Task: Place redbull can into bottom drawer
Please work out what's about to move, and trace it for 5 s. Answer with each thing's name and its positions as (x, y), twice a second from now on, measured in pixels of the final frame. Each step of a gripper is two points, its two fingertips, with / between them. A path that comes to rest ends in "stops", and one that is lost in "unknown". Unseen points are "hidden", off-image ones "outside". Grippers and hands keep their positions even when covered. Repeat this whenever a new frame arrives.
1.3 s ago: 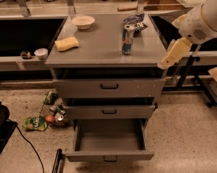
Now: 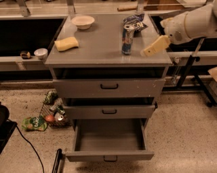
blue and silver Red Bull can: (128, 40) (128, 40) (128, 40) (128, 40) (127, 40) (127, 41) (127, 41) (128, 41) (125, 38) (121, 36) (120, 46)
robot gripper with yellow fingers: (142, 54)/(161, 23) (133, 50)/(152, 24) (126, 48)/(145, 24) (122, 46)/(139, 24) (119, 42)/(133, 27) (118, 38)/(126, 30) (120, 36)/(124, 31) (121, 35)/(125, 31) (117, 33)/(122, 28) (113, 32)/(118, 25) (111, 41)/(116, 34)

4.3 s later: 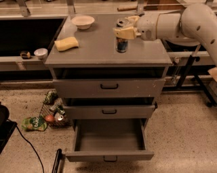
blue and silver Red Bull can: (122, 35) (120, 42) (118, 55) (117, 71) (115, 93) (117, 96) (124, 106) (126, 110) (126, 114) (125, 117) (123, 124)
robot gripper with yellow fingers: (114, 31)/(119, 25) (111, 37)/(117, 30) (110, 50)/(115, 43) (108, 67)/(113, 59) (106, 89)/(111, 82) (107, 92)/(113, 85) (115, 102)/(119, 96) (116, 107)/(120, 101) (117, 110)/(121, 104) (116, 114)/(120, 108) (116, 121)/(119, 115)

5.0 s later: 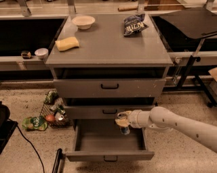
blue and silver Red Bull can: (123, 124) (121, 129) (121, 133) (122, 135) (125, 135) (127, 135) (128, 135) (127, 135) (125, 136) (124, 137) (121, 138)
robot gripper with yellow fingers: (116, 121)/(119, 115) (114, 126)/(118, 120) (114, 129)/(118, 123) (115, 131)/(119, 126) (119, 131)/(122, 127) (121, 131)/(123, 127) (122, 131)/(125, 127) (121, 131)/(124, 127) (119, 132)/(122, 128) (117, 133)/(120, 129) (116, 135)/(120, 129)

